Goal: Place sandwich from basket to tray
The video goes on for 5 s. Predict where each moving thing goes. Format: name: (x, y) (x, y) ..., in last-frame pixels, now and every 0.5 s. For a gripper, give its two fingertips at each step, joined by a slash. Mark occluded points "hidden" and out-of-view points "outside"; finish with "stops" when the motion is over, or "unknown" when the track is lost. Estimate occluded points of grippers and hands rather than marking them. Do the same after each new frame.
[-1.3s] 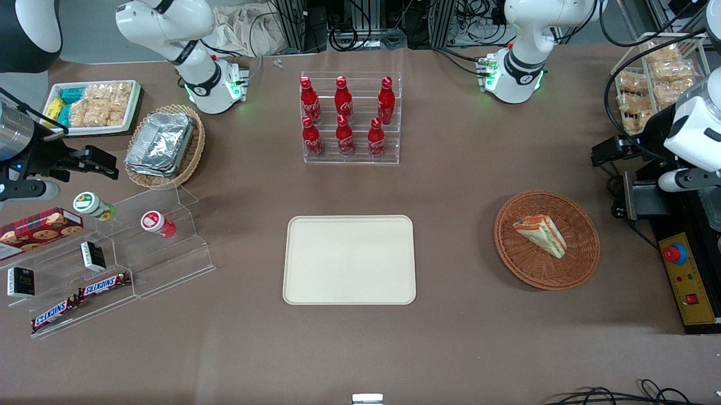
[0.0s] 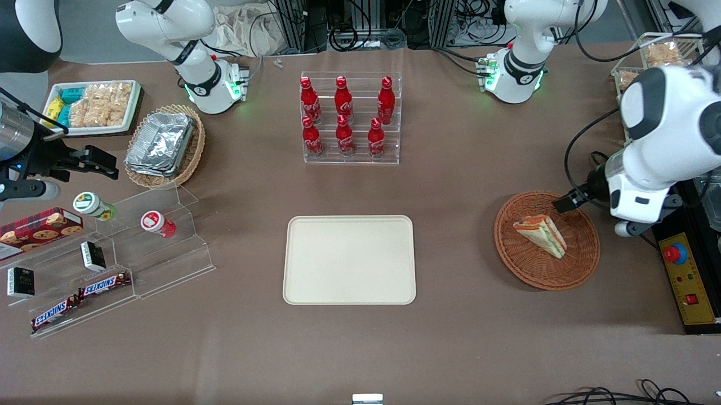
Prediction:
wrapped triangular sandwich: (542, 234) (542, 234) (542, 234) (543, 236) (537, 235) (483, 223) (427, 241) (406, 255) (400, 258) stops
gripper: (559, 213)/(588, 193) (539, 226)/(561, 205) (533, 237)/(553, 216) (538, 240)/(549, 228) (546, 237)/(552, 232) (476, 216)/(482, 214) (417, 234)/(423, 234) (400, 249)/(406, 250) (393, 253)/(407, 254) (398, 270)/(431, 268) (469, 267)/(505, 257)

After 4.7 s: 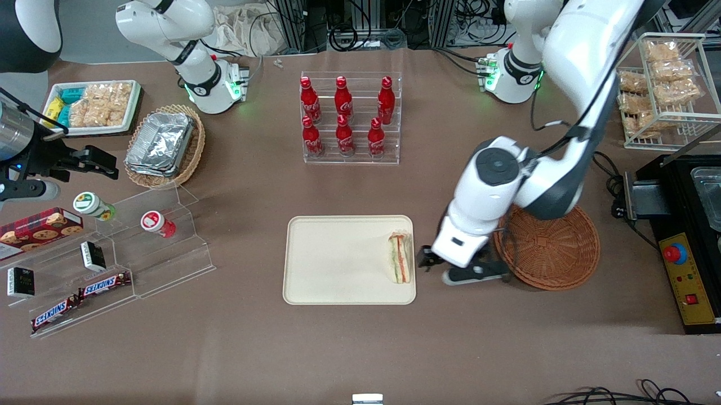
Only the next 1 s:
gripper: (428, 276)/(463, 270) (492, 250)/(531, 241) (586, 189)/(631, 182)

